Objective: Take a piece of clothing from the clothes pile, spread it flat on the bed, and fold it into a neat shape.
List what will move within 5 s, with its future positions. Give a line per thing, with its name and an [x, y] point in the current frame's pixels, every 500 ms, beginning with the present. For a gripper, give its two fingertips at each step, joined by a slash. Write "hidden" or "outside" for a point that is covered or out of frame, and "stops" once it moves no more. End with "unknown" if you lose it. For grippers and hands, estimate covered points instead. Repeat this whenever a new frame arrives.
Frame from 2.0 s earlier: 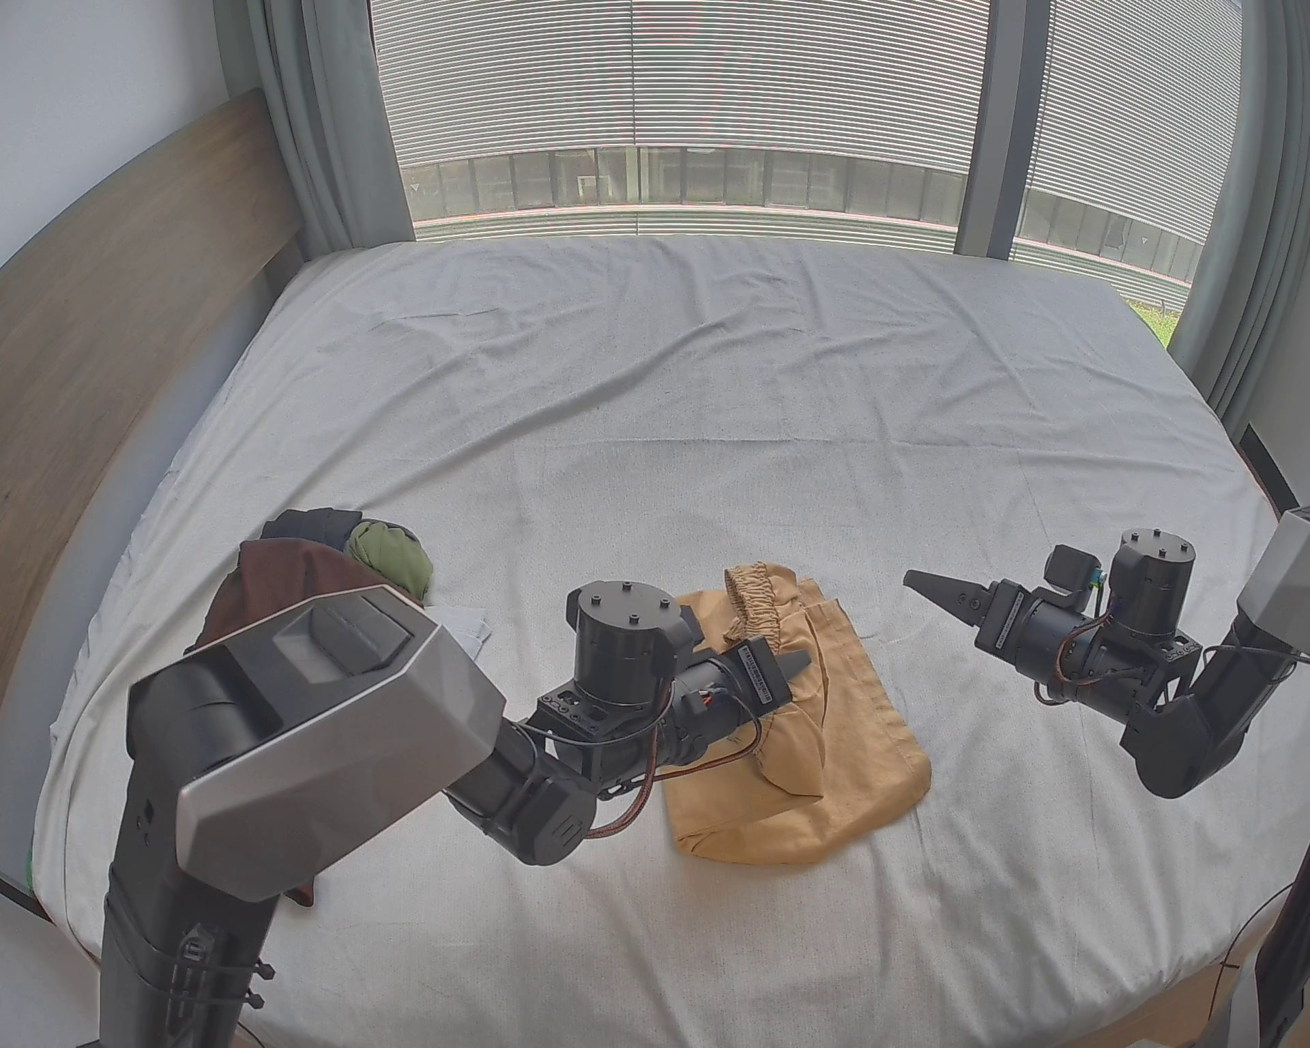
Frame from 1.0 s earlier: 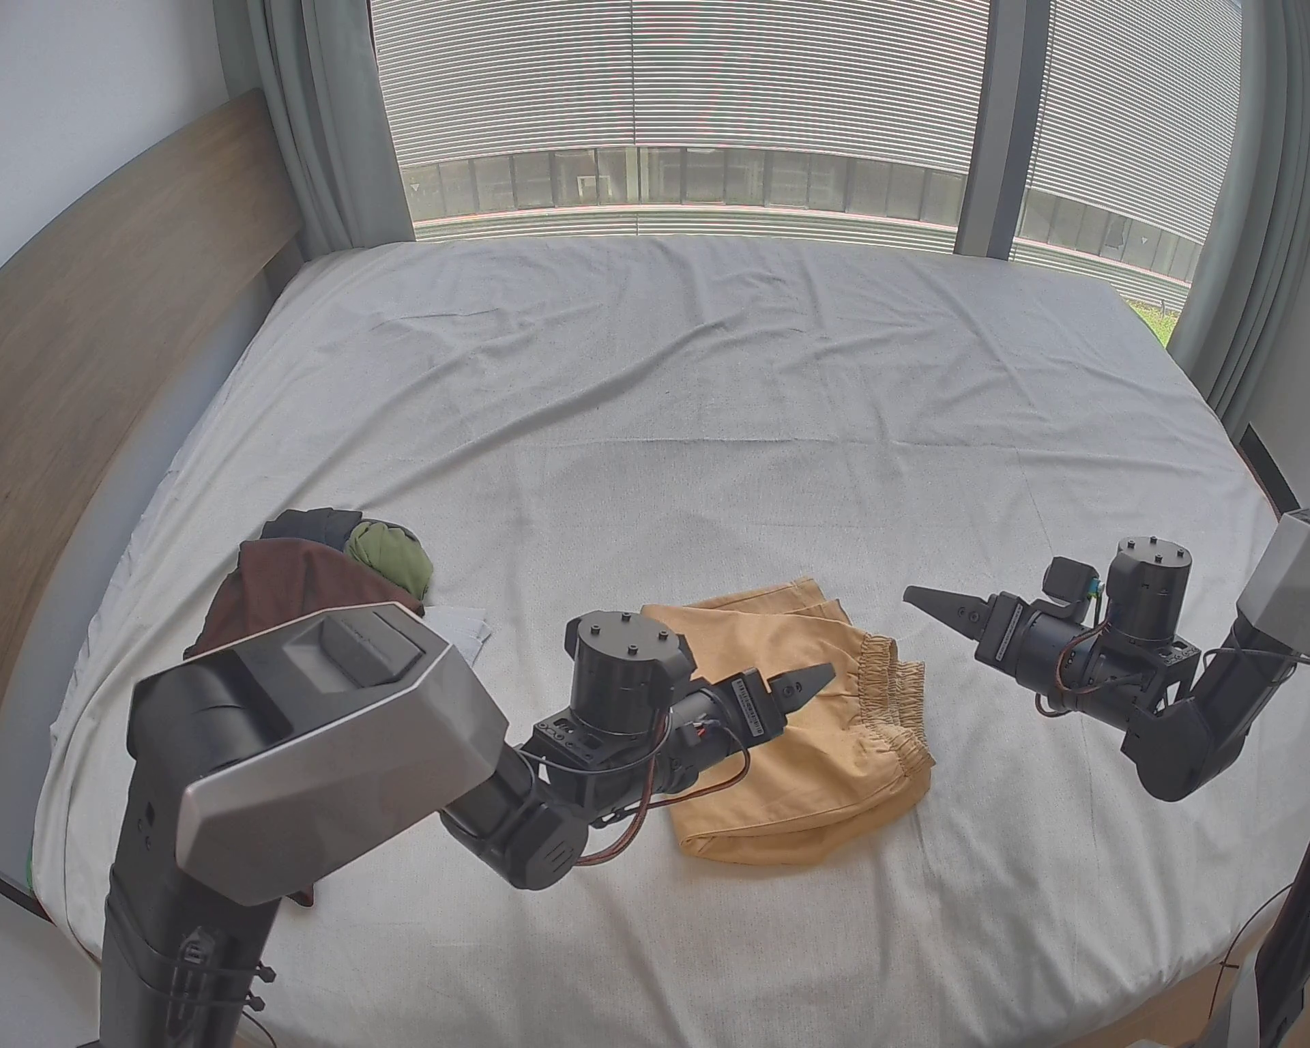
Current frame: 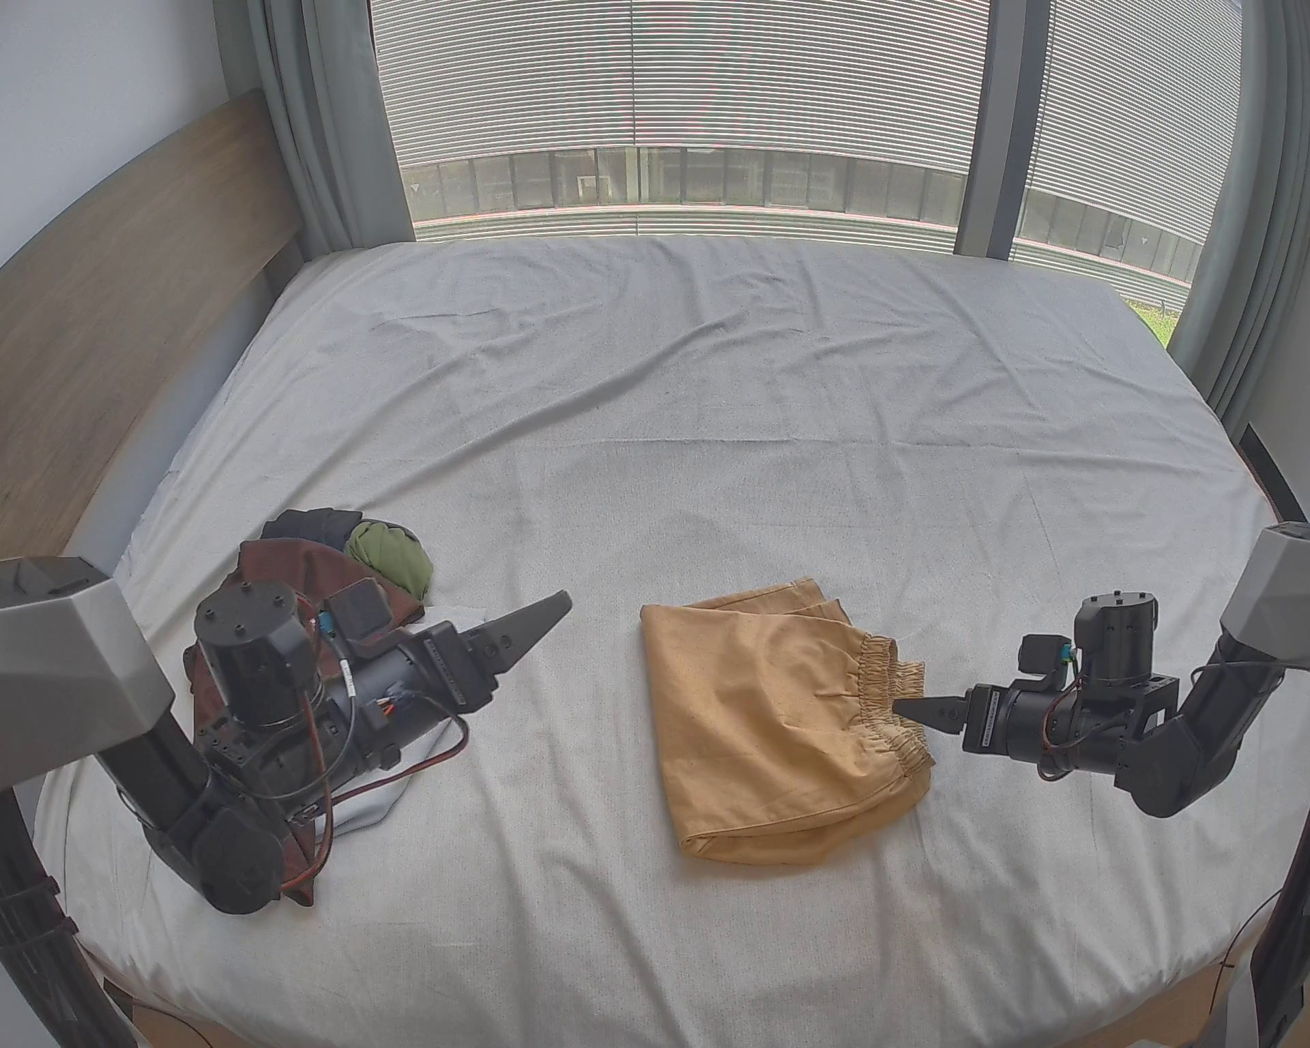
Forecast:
tan trousers: [780, 725] [780, 725] [780, 725] [780, 725] [780, 725] [776, 721] [767, 712] [761, 693] [751, 641] [737, 571] [729, 514]
robot's left gripper: [496, 623]/[565, 598] [443, 661]/[517, 665] [442, 671]/[516, 675] [445, 679]/[518, 684] [435, 686]/[511, 699] [414, 675]/[489, 685] [405, 675]/[476, 686] [384, 666]/[451, 676] stops
robot's right gripper: [897, 698]/[958, 705] [893, 740]/[953, 749] [863, 763]/[924, 769] [831, 770]/[891, 776] [824, 768]/[884, 773] [840, 778]/[848, 779] [816, 731]/[823, 731] [802, 676]/[809, 676] [779, 596]/[786, 597] [757, 510]/[764, 513] [748, 448]/[755, 452]

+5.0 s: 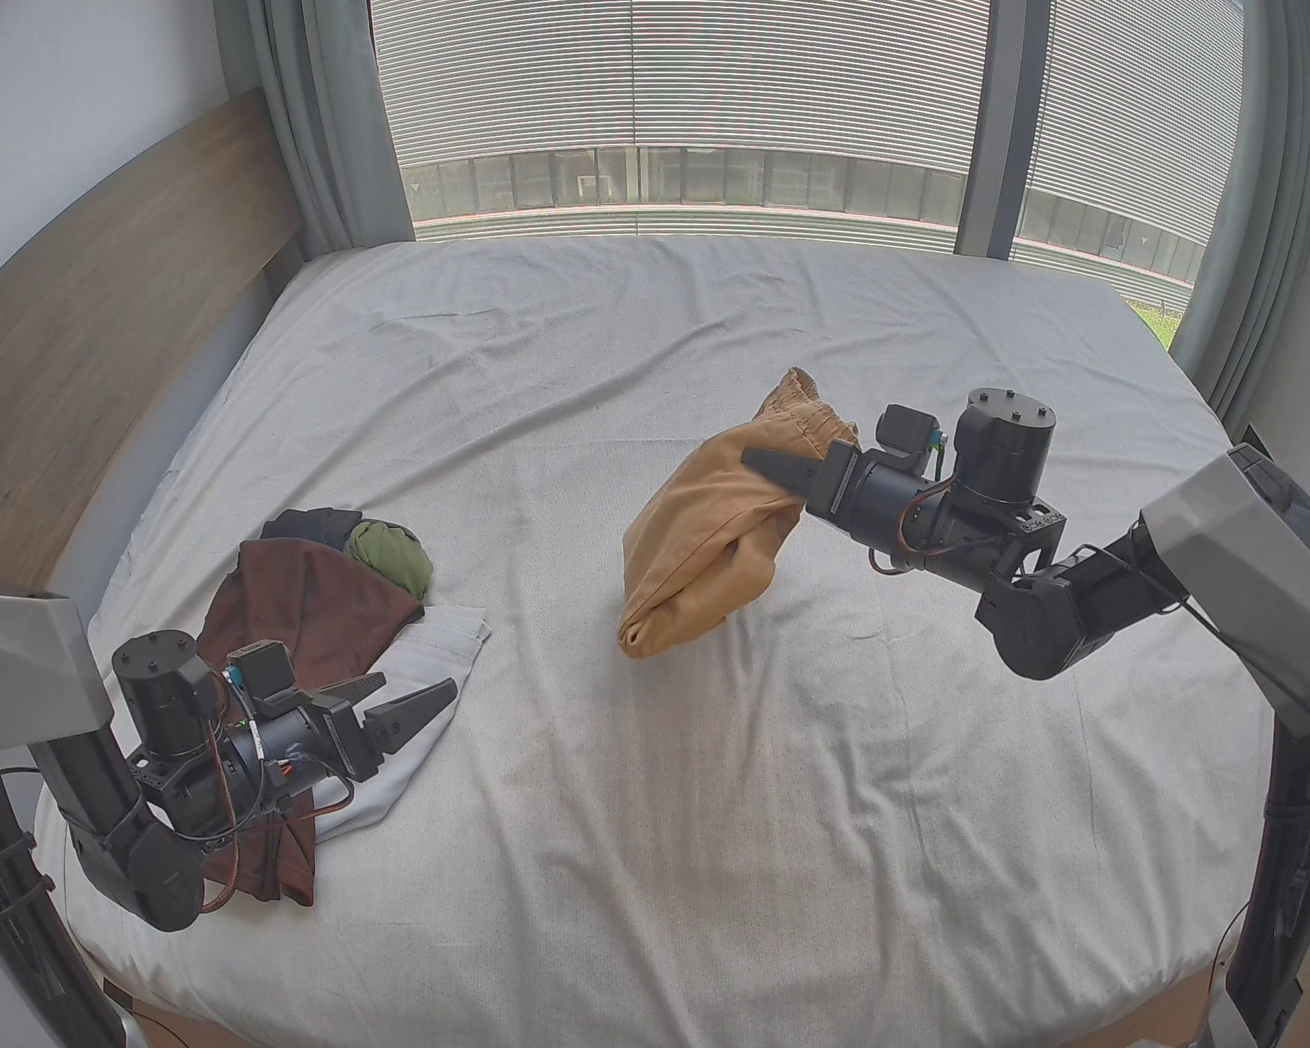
tan trousers: [729, 514] [720, 481] [710, 469] [719, 562] [730, 595] [737, 602] stops
robot's left gripper: [382, 675]/[450, 686] [383, 681]/[451, 692] [384, 685]/[452, 696] [384, 686]/[452, 697] [384, 685]/[452, 697] [385, 683]/[453, 694] [383, 679]/[451, 691] [382, 679]/[450, 690] [385, 683]/[453, 695] [384, 683]/[452, 695] [342, 619]/[406, 635]
robot's right gripper: [748, 448]/[755, 452] [739, 419]/[746, 424] [730, 411]/[737, 416] [747, 532]/[754, 536] [768, 595]/[776, 599] [762, 639]/[818, 665] [728, 656]/[795, 677] [734, 548]/[793, 579] [749, 612]/[807, 640] [756, 617]/[814, 642] [823, 523]/[885, 545]

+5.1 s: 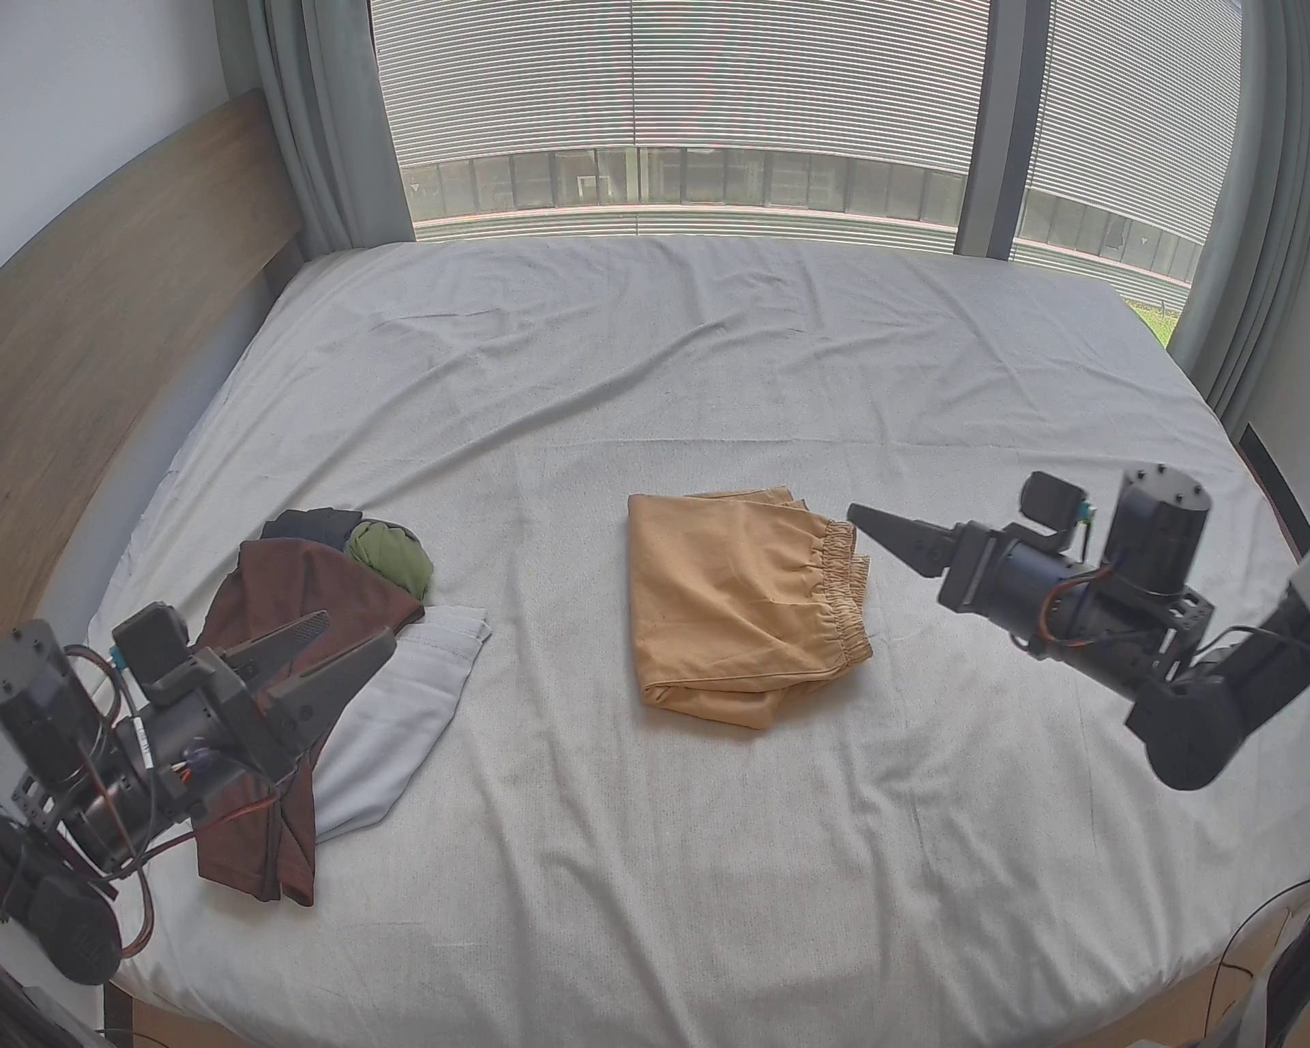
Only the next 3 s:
robot's left gripper: [325, 615]/[387, 636] [231, 708]/[269, 762] [169, 873]/[214, 969] [100, 878]/[184, 954] [55, 877]/[147, 923] stops
robot's right gripper: [852, 506]/[915, 522] [1141, 489]/[1178, 492] [1289, 712]/[1309, 665] [1238, 882]/[1279, 827] [1258, 851]/outside [1242, 867]/[1309, 825] [1237, 873]/[1305, 825]

